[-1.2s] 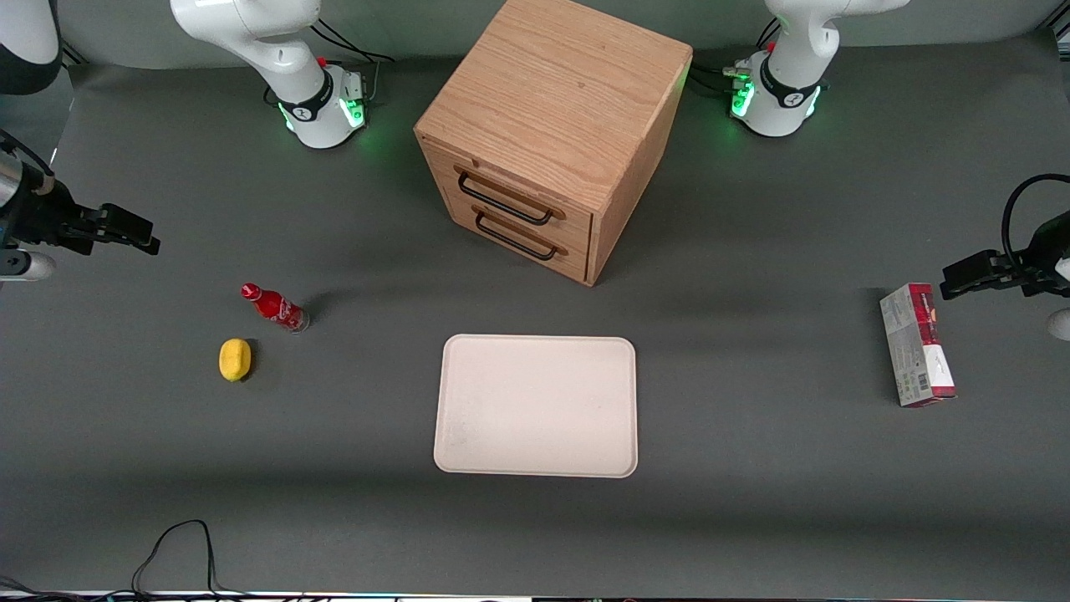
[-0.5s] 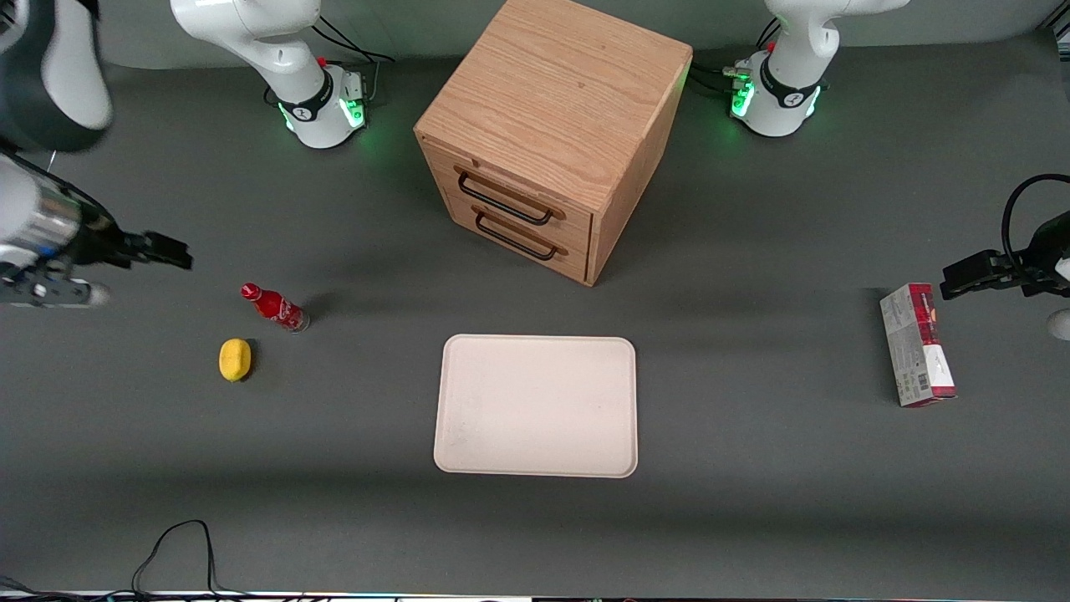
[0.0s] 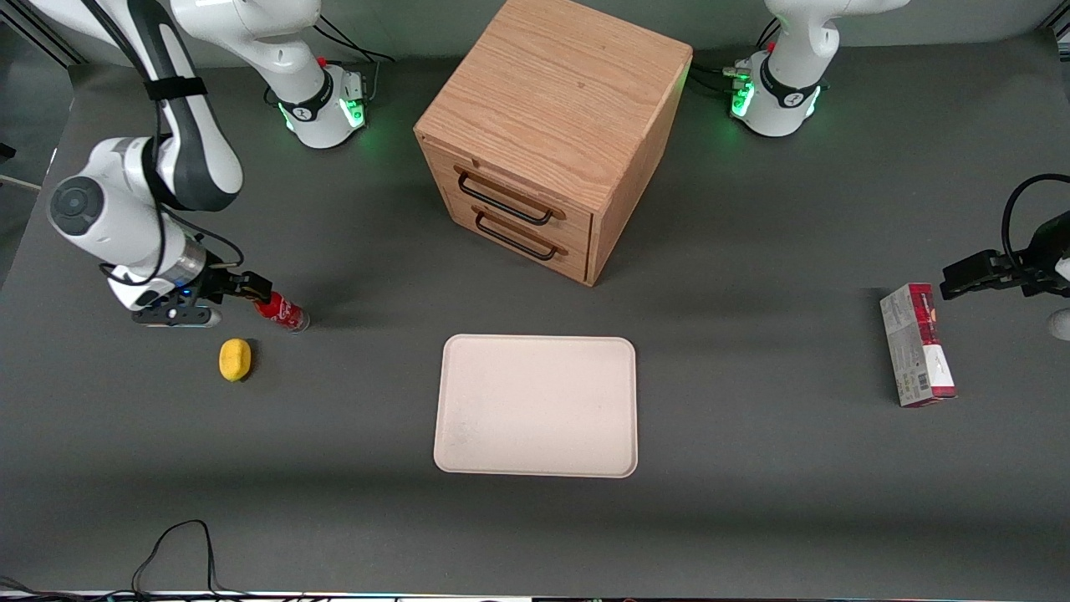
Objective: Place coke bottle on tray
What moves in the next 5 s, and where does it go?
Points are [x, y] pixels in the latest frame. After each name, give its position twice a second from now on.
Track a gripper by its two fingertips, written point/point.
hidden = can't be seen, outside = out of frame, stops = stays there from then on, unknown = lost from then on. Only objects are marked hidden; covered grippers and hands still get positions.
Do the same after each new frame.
red coke bottle: [276, 308] [276, 308] [285, 313] [266, 309] [292, 328] [364, 370] [435, 419] [454, 431] stops
gripper: [223, 300]/[268, 300] [232, 298]/[272, 298] [257, 303]/[271, 303] [226, 300]/[242, 299] [239, 318]/[259, 319] [325, 355]/[345, 354] [425, 407]/[443, 407] [438, 423]/[455, 423] [414, 433]/[465, 432] [314, 396]/[371, 398] [186, 321]/[244, 323]

